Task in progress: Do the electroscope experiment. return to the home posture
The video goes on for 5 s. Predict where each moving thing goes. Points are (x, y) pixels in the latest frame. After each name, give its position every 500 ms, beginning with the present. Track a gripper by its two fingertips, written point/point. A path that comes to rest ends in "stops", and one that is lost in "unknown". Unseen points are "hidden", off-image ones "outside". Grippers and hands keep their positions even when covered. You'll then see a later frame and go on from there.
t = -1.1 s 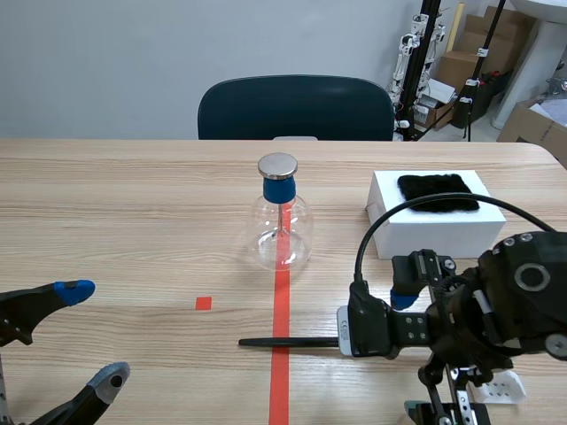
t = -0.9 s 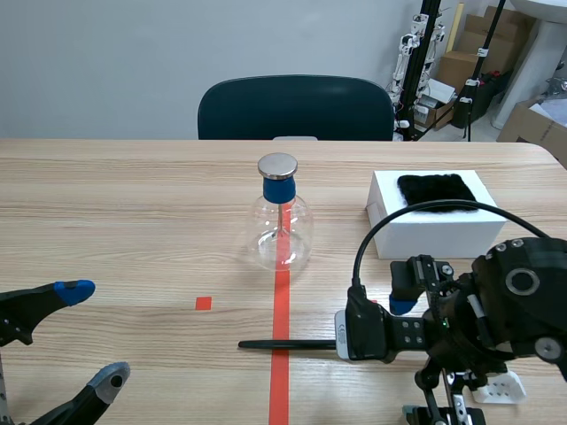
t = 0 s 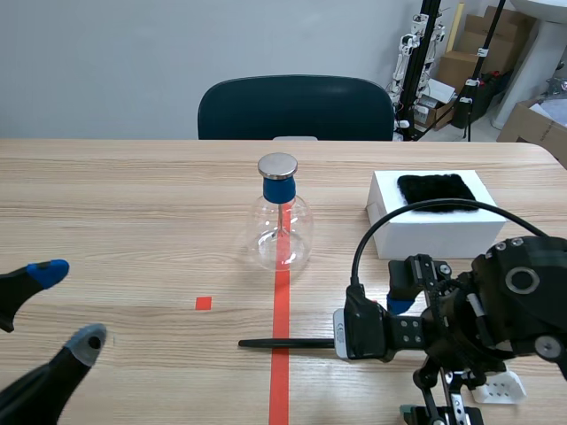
robot's left gripper: (68, 267)/(102, 328) outside/(28, 301) (27, 273)/(61, 382) (5, 319)/(80, 418) outside outside outside outside (28, 267)/(129, 377) stops
robot's right gripper: (403, 423)/(390, 329) (391, 404)/(384, 311) (390, 368)/(410, 261) (402, 314)/(475, 227) (391, 276)/(477, 191) (417, 299)/(511, 231) (430, 316)/(528, 251) (419, 340)/(503, 254) (419, 349)/(502, 264) stops

